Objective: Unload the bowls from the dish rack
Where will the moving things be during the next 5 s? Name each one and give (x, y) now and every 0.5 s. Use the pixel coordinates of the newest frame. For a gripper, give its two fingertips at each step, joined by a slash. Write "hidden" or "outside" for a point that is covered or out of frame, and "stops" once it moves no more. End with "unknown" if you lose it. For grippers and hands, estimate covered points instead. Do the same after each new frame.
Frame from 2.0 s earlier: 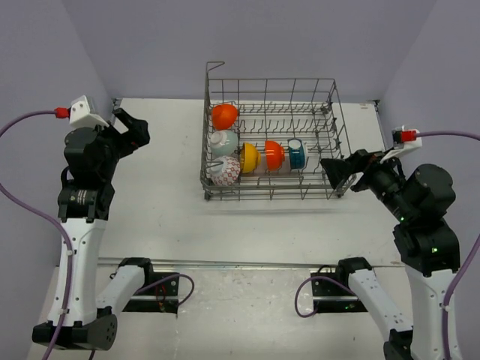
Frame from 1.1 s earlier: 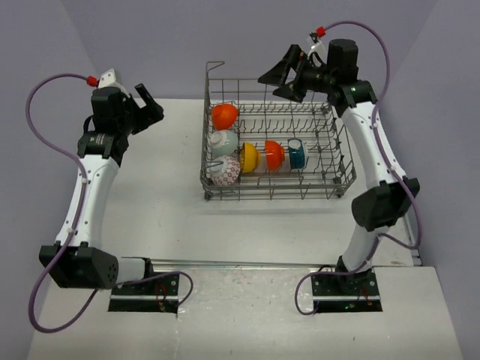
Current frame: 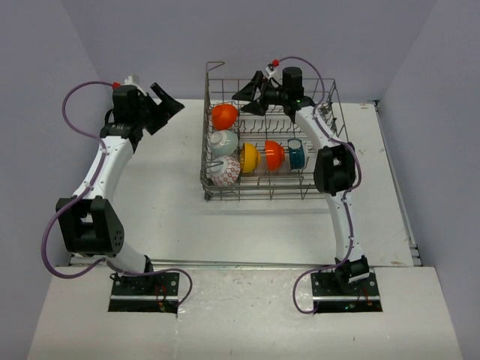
orange bowl: (224, 116) (224, 116) (224, 116) (221, 117) (221, 120) (221, 125) (218, 126) (220, 127) (219, 126) (216, 123) (217, 120)
pale green bowl: (223, 143) (223, 143) (223, 143) (222, 144) (222, 147) (223, 153) stops
wire dish rack: (276, 142) (276, 142) (276, 142) (274, 141) (274, 145) (276, 151) stops
red and white patterned bowl: (224, 171) (224, 171) (224, 171) (224, 171) (224, 175) (224, 182) stops
yellow bowl: (250, 157) (250, 157) (250, 157) (249, 157) (249, 161) (250, 167) stops
orange bowl: (275, 155) (275, 155) (274, 155) (273, 154) (273, 157) (275, 164) stops
teal and white bowl: (298, 154) (298, 154) (298, 154) (296, 152) (297, 156) (299, 163) stops
robot's left gripper: (167, 121)/(183, 106) (169, 125)/(184, 110) (171, 126)/(185, 112) (171, 125)/(185, 111) (174, 125)/(187, 110) (175, 122)/(188, 108) (177, 122)/(190, 108) (180, 122)/(192, 107) (180, 121)/(192, 107) (180, 121)/(192, 107) (174, 119)/(186, 104)
robot's right gripper: (232, 99)/(240, 109) (231, 105)/(238, 115) (230, 105)/(237, 116) (226, 107)/(234, 116) (225, 114)/(234, 122) (225, 121)/(236, 129) (215, 119)/(224, 127) (215, 119)/(225, 128) (219, 121)/(224, 127) (213, 121)/(213, 121) (214, 118)/(215, 118)

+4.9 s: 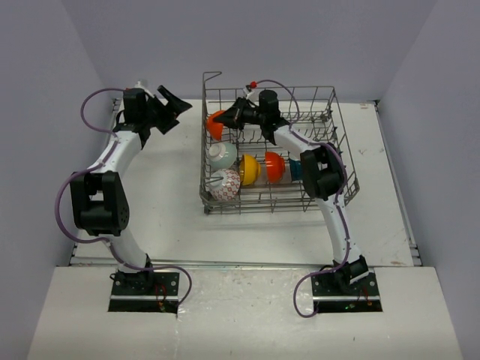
orange bowl: (216, 124) (223, 104) (251, 81) (268, 112) (366, 140) (385, 154) (375, 159) (377, 161) stops
robot's left gripper: (178, 121)/(190, 106) (165, 113)/(176, 98) (148, 117)/(164, 102) (126, 128)/(147, 113) (134, 135)/(154, 120) (143, 137)/(163, 123) (148, 132)/(167, 118) (151, 130)/(170, 117) (153, 127)/(171, 113) stops
robot's right gripper: (214, 121)/(214, 121) (222, 101)/(222, 101) (248, 78)/(249, 78) (257, 110)/(257, 110) (355, 131)/(356, 131) (370, 147)/(370, 148) (362, 154)/(362, 154) (363, 160)/(364, 160) (363, 161)/(364, 161) (357, 157)/(372, 163) (359, 139)/(379, 150)

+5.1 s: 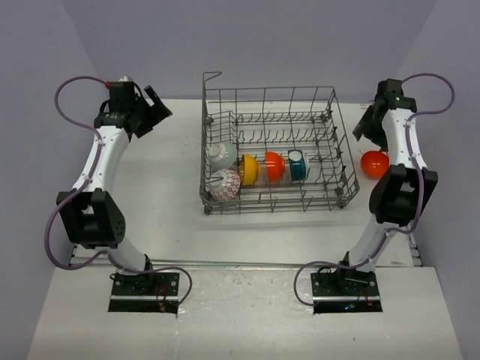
robot's left gripper: (153, 127)/(171, 113) (150, 129)/(168, 116) (149, 131)/(167, 118) (151, 135)/(168, 122) (164, 134)/(170, 129) (174, 132)/(174, 132) (178, 135)/(178, 135) (185, 136)/(185, 136) (189, 137)/(189, 137) (193, 137)/(193, 137) (197, 134)/(197, 134)
robot's right gripper: (360, 140)/(379, 150) (360, 179)/(360, 179) (356, 178)/(356, 178) (344, 131)/(347, 133) (252, 134)/(268, 138) (228, 129)/(240, 134) (225, 145)/(237, 151) (224, 147)/(235, 153) (223, 146)/(235, 152) (221, 147)/(232, 153) (217, 148)/(228, 154)

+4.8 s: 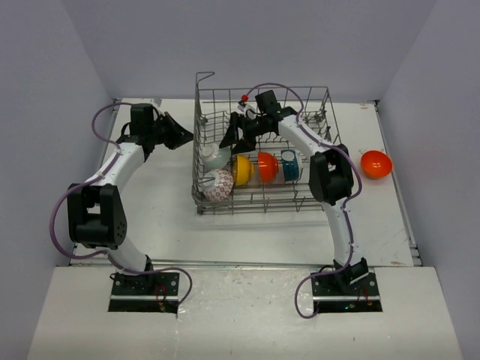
pale green bowl: (216, 156) (214, 155) (212, 155) (209, 153) (212, 151) (221, 139) (259, 128) (312, 125) (353, 147) (379, 175) (382, 188)
robot's left gripper: (195, 136)/(195, 136) (198, 134)/(198, 134) (198, 134)/(198, 134) (199, 134)/(199, 134) (199, 132)/(199, 132) (186, 129)/(188, 126) (174, 129)/(176, 125) (172, 137)/(175, 134) (168, 144)/(169, 144) (169, 149)/(169, 149) (170, 151)/(170, 151)
robot's right gripper: (219, 148)/(230, 154) (207, 154)/(216, 159) (207, 154)/(214, 159) (206, 153)/(206, 153) (207, 152)/(208, 152) (216, 136)/(216, 136) (245, 117)/(245, 118) (293, 111)/(294, 111) (357, 143)/(358, 143) (365, 166)/(366, 166) (368, 183)/(369, 184)

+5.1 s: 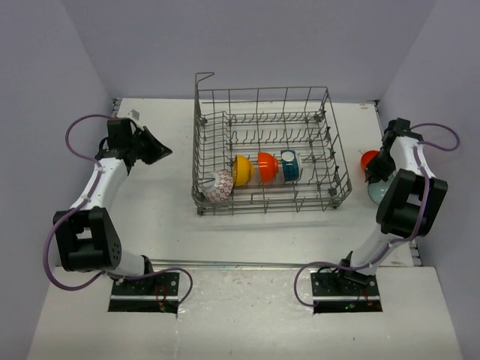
robot's left gripper: (171, 151)/(171, 151) (172, 153)/(172, 153) (172, 151)/(172, 151) (172, 149)/(172, 149) (172, 152)/(172, 152) (173, 159)/(173, 159) (182, 157)/(182, 157) (190, 159)/(190, 159) stops
robot's right gripper: (369, 182)/(369, 183) (367, 185)/(368, 186) (371, 186)/(373, 188) (368, 183)/(376, 190) (367, 162)/(378, 172) (322, 110)/(335, 117) (251, 151)/(263, 157) (228, 166)/(243, 175) (221, 176)/(236, 185) (213, 182)/(229, 190) (214, 181)/(231, 188)

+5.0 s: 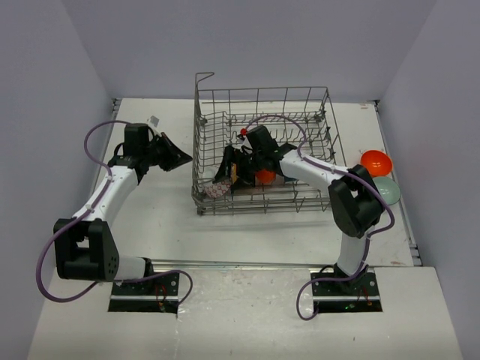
robot's left gripper: (191, 158)/(191, 158) (191, 157)/(191, 157) (173, 113)/(176, 111) (226, 121)/(235, 115) (267, 155)/(276, 151) (274, 156)/(283, 152) (278, 157)/(287, 153) (284, 160)/(293, 157) (291, 160)/(294, 158) (295, 161)/(297, 160) (298, 162)/(298, 161)
robot's right gripper: (214, 182)/(231, 188) (215, 167)/(233, 173) (237, 148)/(255, 154) (295, 143)/(295, 143) (309, 155)/(309, 155) (310, 159)/(310, 159) (308, 164)/(308, 164) stops

